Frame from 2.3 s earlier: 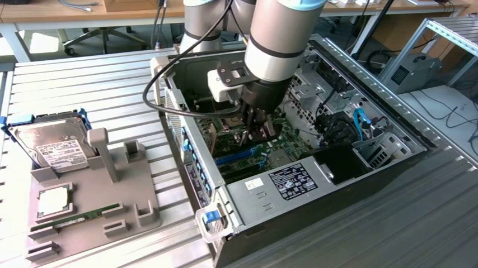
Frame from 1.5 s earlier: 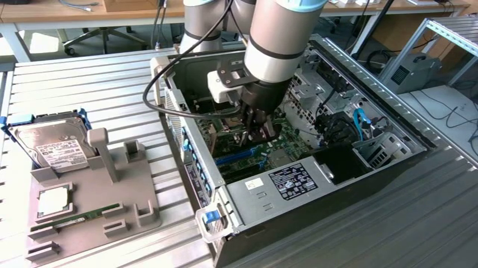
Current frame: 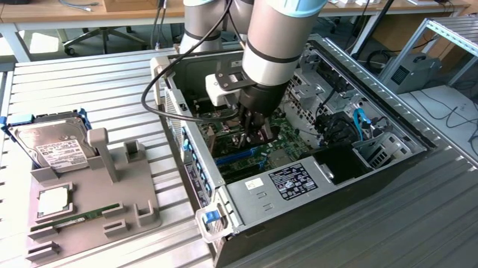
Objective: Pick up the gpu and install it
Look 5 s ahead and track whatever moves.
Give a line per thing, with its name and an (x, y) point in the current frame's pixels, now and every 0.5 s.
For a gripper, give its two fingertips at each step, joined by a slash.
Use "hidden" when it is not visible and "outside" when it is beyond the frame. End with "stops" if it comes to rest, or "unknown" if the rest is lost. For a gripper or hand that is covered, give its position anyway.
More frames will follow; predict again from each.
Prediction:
gripper: (244, 136)/(247, 143) (243, 137)/(246, 143) (241, 137)/(244, 144) (239, 137)/(243, 144) (237, 139)/(240, 145) stops

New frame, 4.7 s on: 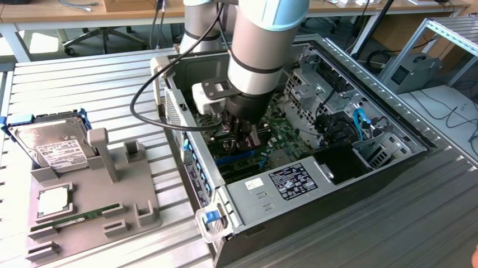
gripper: (234, 141)/(237, 148) (234, 142)/(237, 148) (236, 143)/(239, 150) (233, 147)/(236, 153) (232, 145)/(237, 155) (233, 144)/(237, 154) (234, 140)/(238, 149) (234, 134)/(239, 144) (235, 133)/(240, 142) (239, 135)/(240, 136) (243, 134)/(243, 135)

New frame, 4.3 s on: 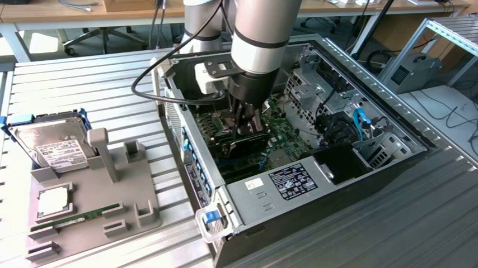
gripper: (238, 134)/(239, 138) (242, 135)/(242, 135) (243, 134)/(243, 135) (239, 136)/(239, 137) (230, 141)/(230, 141) stops

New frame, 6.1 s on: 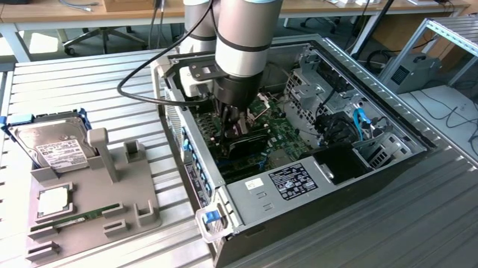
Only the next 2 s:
gripper: (227, 139)/(227, 139) (232, 135)/(232, 135) (239, 133)/(239, 133) (248, 130)/(248, 131) (256, 128)/(256, 128)

